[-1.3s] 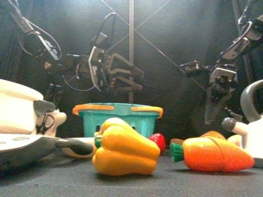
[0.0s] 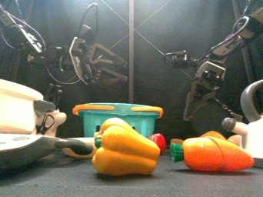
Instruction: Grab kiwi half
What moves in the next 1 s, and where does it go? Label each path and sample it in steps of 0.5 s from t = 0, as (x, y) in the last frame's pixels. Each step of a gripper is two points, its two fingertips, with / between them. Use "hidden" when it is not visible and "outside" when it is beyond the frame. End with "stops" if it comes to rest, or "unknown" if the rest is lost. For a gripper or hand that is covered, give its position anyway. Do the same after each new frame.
left gripper: (126, 65)/(127, 79) (124, 67)/(125, 81) (115, 65)/(117, 80)
right gripper: (185, 120)/(188, 119) (182, 122)/(185, 121) (181, 133)/(184, 132)

